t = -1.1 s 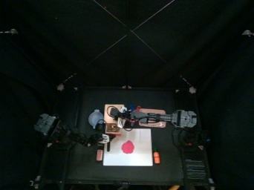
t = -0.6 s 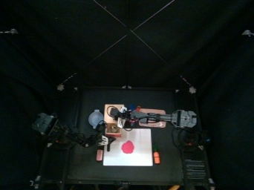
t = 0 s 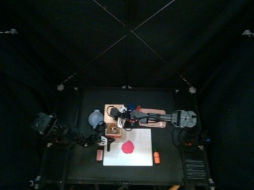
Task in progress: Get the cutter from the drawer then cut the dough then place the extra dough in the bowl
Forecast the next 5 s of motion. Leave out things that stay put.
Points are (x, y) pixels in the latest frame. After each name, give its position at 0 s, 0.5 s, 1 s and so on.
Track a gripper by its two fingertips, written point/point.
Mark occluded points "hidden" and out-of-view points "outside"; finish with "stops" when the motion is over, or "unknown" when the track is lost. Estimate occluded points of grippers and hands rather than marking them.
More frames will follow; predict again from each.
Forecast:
left gripper: (115, 139)/(114, 141) (113, 140)/(112, 142) (109, 143)/(108, 146) (106, 127)/(106, 131) (102, 121)/(102, 123) stops
right gripper: (115, 119)/(116, 116) (115, 119)/(116, 116) (114, 119)/(115, 116) (113, 123)/(114, 119) (112, 130)/(113, 126) (112, 133)/(112, 128) (112, 132)/(112, 128) (112, 132)/(113, 128) (113, 131)/(113, 128) (112, 130)/(112, 128) (111, 128)/(111, 126)

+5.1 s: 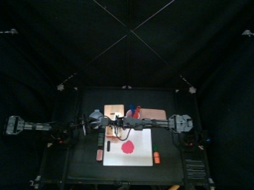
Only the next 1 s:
round metal cutter: (112, 128) (121, 133) (139, 141)
left gripper: (100, 120)/(101, 123) (99, 117)/(100, 120) (100, 113)/(100, 115)
right gripper: (111, 128)/(111, 126) (120, 133)/(120, 131) (137, 140)/(138, 138)

